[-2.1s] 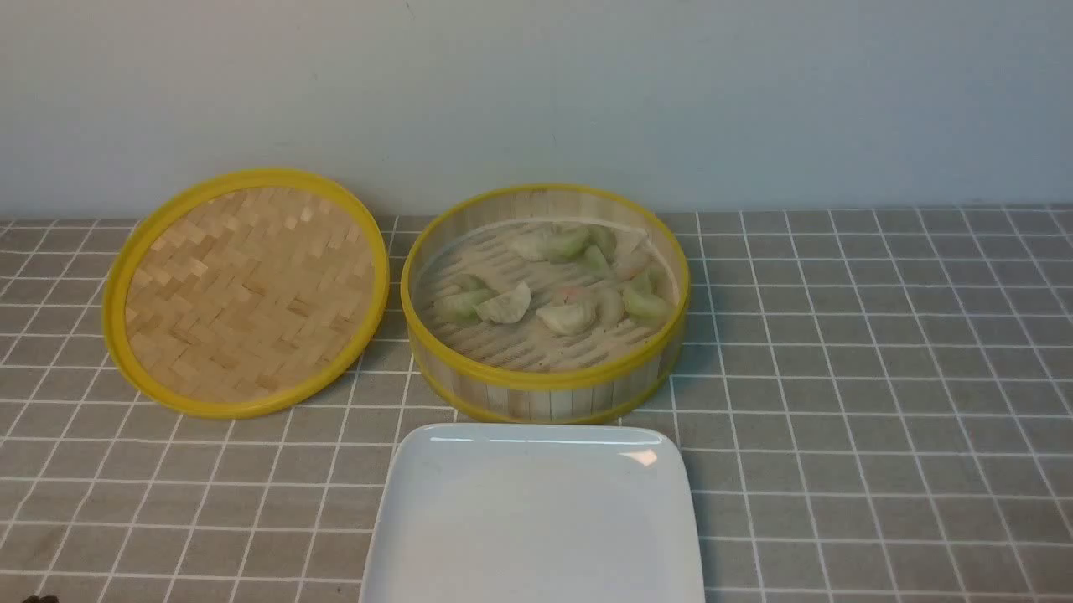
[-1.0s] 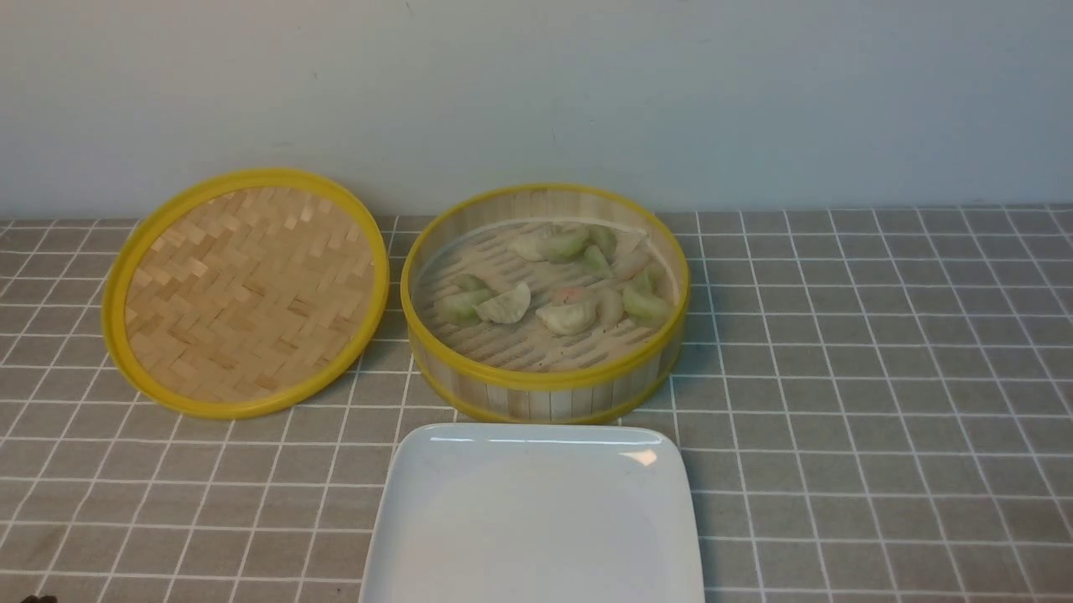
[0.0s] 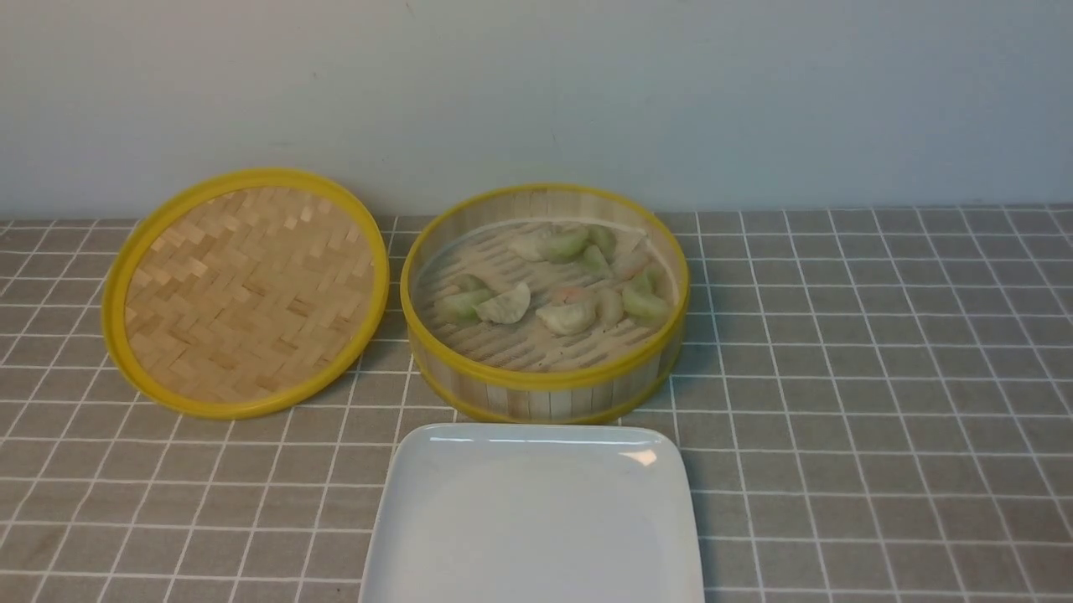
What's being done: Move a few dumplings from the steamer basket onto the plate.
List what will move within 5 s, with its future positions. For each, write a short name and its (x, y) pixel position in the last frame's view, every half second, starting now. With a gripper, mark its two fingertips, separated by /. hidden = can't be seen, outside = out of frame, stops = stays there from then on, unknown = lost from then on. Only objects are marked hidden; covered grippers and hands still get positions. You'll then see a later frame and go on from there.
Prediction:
white dumpling: (505, 305) (505, 305) (505, 305) (505, 305) (504, 307) (498, 321) (486, 239) (447, 372) (442, 539) (454, 548) (459, 549)
robot's left gripper: outside (285, 282)/(285, 282) (471, 251)/(471, 251) (508, 292)/(518, 297) (527, 276)/(557, 297) (526, 318)/(543, 329) (539, 190)/(561, 196) (481, 386)/(505, 399) (480, 540)/(514, 566) (471, 411)/(474, 413) (283, 425)/(283, 425)
robot's right gripper: outside outside outside outside outside outside outside outside outside (962, 327)/(962, 327) (714, 271)/(721, 268)

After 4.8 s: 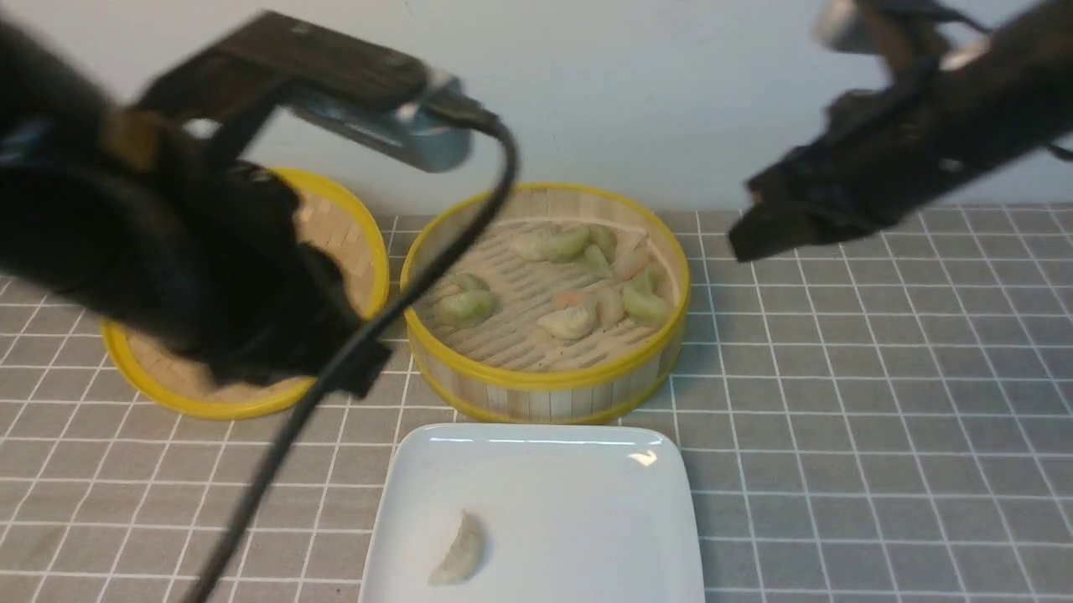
pale green dumpling: (646, 305) (646, 305) (646, 306) (647, 308) (643, 308) (638, 308) (638, 310) (638, 312) (636, 311) (634, 322) (617, 429)
robot's left gripper: (361, 375)/(361, 375) (163, 536)/(163, 536) (116, 555)/(116, 555) stops
robot's right gripper: (766, 272)/(767, 271) (628, 286)/(655, 271) (644, 314)/(682, 290) (666, 308)/(674, 302) (646, 273)/(651, 270) (651, 237)/(653, 236) (643, 319)/(679, 302) (651, 337)/(686, 319) (654, 337)/(673, 326) (655, 285)/(677, 275) (651, 514)/(674, 499)

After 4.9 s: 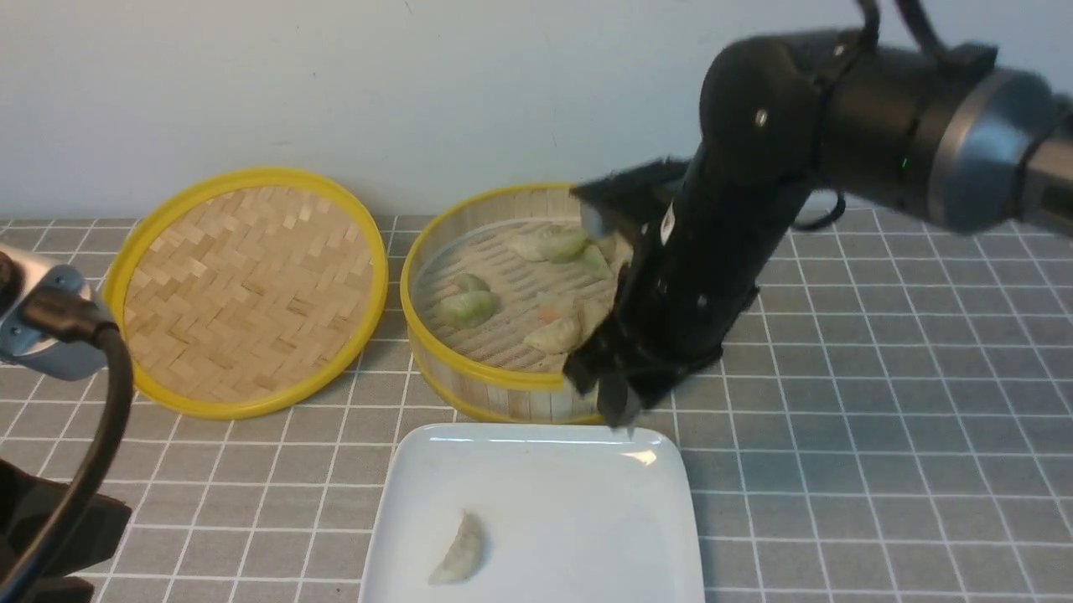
pale green dumpling: (622, 404) (597, 533) (614, 509) stops
robot's left gripper: (113, 553)/(113, 553) (113, 553)/(113, 553) (137, 506)/(137, 506) (224, 340)/(224, 340) (319, 314)/(319, 314) (204, 326)/(204, 326) (142, 387)/(142, 387) (143, 395)/(143, 395) (62, 568)/(62, 568) outside outside
robot's right gripper: (655, 441)/(678, 428) (591, 555)/(639, 528) (733, 332)/(737, 329) outside outside stops

